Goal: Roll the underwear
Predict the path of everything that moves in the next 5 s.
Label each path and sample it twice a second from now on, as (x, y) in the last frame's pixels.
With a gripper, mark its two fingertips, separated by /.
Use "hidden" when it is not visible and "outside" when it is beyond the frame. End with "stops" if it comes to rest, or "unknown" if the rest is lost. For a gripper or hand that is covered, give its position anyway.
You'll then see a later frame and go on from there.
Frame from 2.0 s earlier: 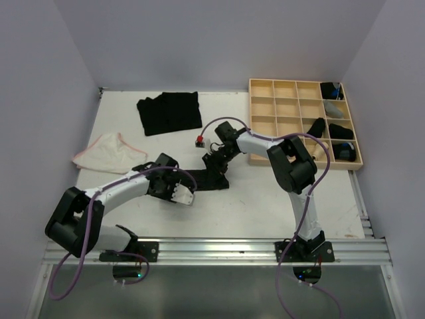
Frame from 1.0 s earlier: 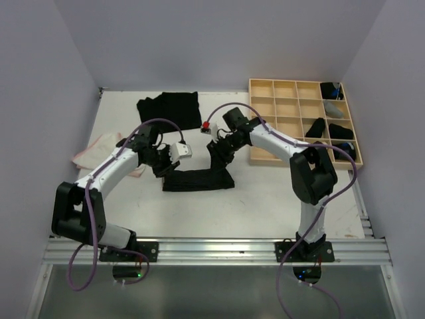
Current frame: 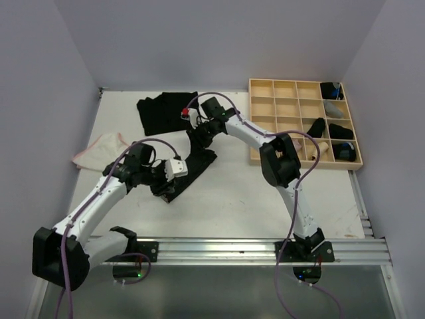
black folded underwear: (189, 175) (188, 174) (185, 170) (179, 166) stops
robot's left gripper: (172, 181)/(174, 190) (170, 186)/(173, 192) (167, 187)/(169, 192) (155, 175)/(157, 178) (164, 180)/(167, 183) (179, 168)/(185, 175) (182, 180)/(187, 187) (182, 185)/(185, 188) (182, 186)/(186, 191) (185, 189)/(185, 189) (191, 188)/(191, 188)
robot's right gripper: (192, 153)/(195, 150) (208, 174)/(209, 174) (198, 170)/(199, 170) (200, 156)/(201, 156) (203, 174)/(205, 174) (190, 174)/(191, 175) (189, 186)/(190, 187) stops

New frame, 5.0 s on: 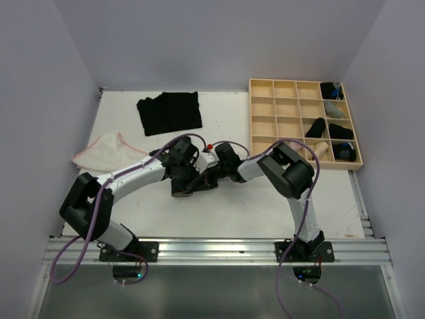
black folded underwear: (181, 166) (181, 166) (181, 167) (181, 168) (184, 171) (186, 173) (189, 175) stops
robot's left gripper: (191, 188)/(191, 188) (192, 192)/(192, 192) (191, 194)/(191, 194) (190, 194)/(190, 195) (187, 163)/(198, 181) (176, 171)/(177, 172) (186, 179)/(186, 179) (184, 168)/(186, 169) (157, 132)/(174, 146) (185, 167)/(185, 168) (194, 175)/(194, 175)
robot's right gripper: (190, 190)/(191, 190) (194, 186)/(195, 186) (188, 162)/(188, 162) (176, 176)/(177, 177) (178, 182)/(178, 183) (185, 190)/(186, 190) (190, 193)/(191, 194) (194, 179)/(196, 178) (226, 153)/(229, 147) (211, 161)/(213, 158) (187, 181)/(187, 181)

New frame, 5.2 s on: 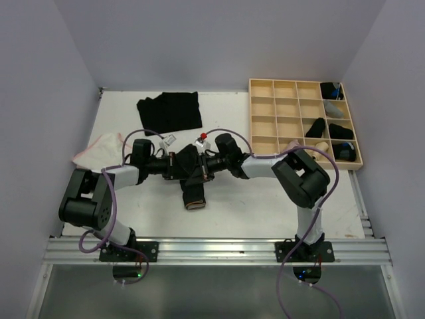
robot's left gripper: (191, 176)/(191, 176) (191, 174)/(191, 174) (193, 175)/(193, 175) (194, 165)/(194, 165) (199, 159)/(199, 159) (198, 143)/(201, 143) (185, 161)/(189, 168) (195, 196)/(194, 206) (197, 201)/(195, 212) (196, 203)/(195, 205) (198, 209)/(198, 210)
robot's right gripper: (186, 185)/(186, 185) (187, 202)/(187, 202) (186, 199)/(186, 199) (189, 202)/(189, 202) (190, 203)/(190, 203) (187, 185)/(188, 185) (196, 193)/(197, 192) (197, 198)/(198, 198) (197, 198)/(198, 198) (197, 197)/(198, 197) (212, 161)/(216, 157)

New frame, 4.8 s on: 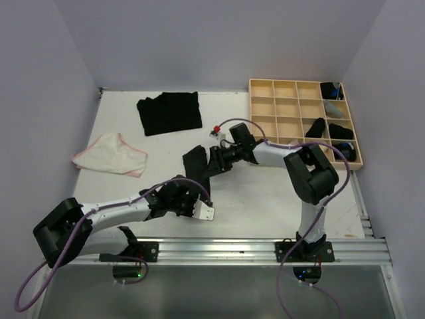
robot's left gripper: (198, 207)/(198, 207) (198, 205)/(198, 206) (199, 200)/(199, 200) (200, 199)/(200, 200) (199, 199)/(199, 200) (192, 198)/(193, 200) (173, 172)/(176, 179) (181, 195)/(180, 205) (186, 197)/(184, 206) (189, 198)/(189, 198) (193, 200)/(193, 200)
robot's right gripper: (204, 177)/(208, 176) (227, 167)/(230, 160) (228, 202)/(228, 189) (208, 213)/(206, 196) (204, 207)/(203, 196) (195, 206)/(195, 205) (193, 206)/(193, 206) (191, 204)/(191, 204) (190, 203)/(190, 203) (191, 194)/(194, 195) (222, 145)/(226, 142)

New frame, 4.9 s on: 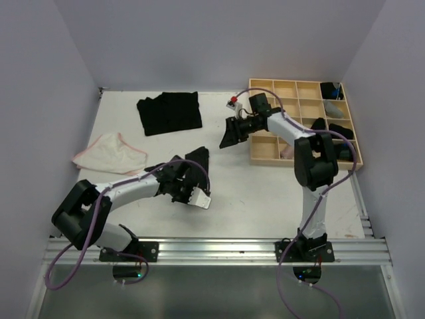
black folded underwear: (197, 173) (197, 177) (196, 179) (195, 181) (194, 183) (192, 185) (190, 187) (189, 187) (192, 182) stops
robot's left gripper: (192, 199)/(192, 200) (196, 196)/(196, 196) (194, 202)/(194, 203) (192, 204)/(192, 205) (191, 205)/(191, 206) (179, 148)/(181, 154) (170, 186)/(171, 197) (187, 197)/(185, 208) (190, 199)/(189, 199) (194, 197)/(194, 198) (196, 192)/(196, 192)
robot's right gripper: (219, 147)/(224, 145) (237, 166)/(239, 163) (210, 199)/(209, 187) (196, 209)/(193, 196) (196, 206)/(195, 204) (194, 209)/(193, 207) (191, 206)/(191, 205) (190, 205)/(191, 204) (193, 200)/(195, 200) (213, 157)/(217, 152) (228, 169)/(231, 160)

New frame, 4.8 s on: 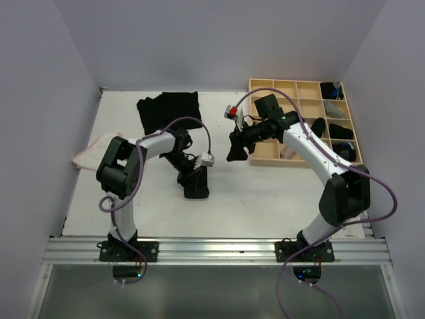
black folded underwear: (196, 180) (193, 187) (191, 189) (190, 190) (189, 190) (188, 190) (188, 190) (189, 190) (191, 191) (193, 192) (194, 193)
robot's left gripper: (196, 193)/(196, 193) (194, 199)/(194, 200) (192, 201)/(192, 201) (191, 201)/(191, 202) (176, 150)/(179, 159) (170, 176)/(172, 191) (185, 195)/(183, 210) (188, 199)/(188, 200) (194, 200)/(194, 202) (197, 197)/(196, 198) (195, 203)/(195, 203)
robot's right gripper: (227, 159)/(231, 150) (207, 198)/(206, 181) (198, 205)/(194, 191) (195, 203)/(195, 202) (195, 207)/(194, 204) (191, 203)/(191, 201) (192, 203)/(192, 202) (194, 199)/(195, 199) (210, 148)/(215, 141) (229, 167)/(230, 161) (209, 210)/(206, 196)

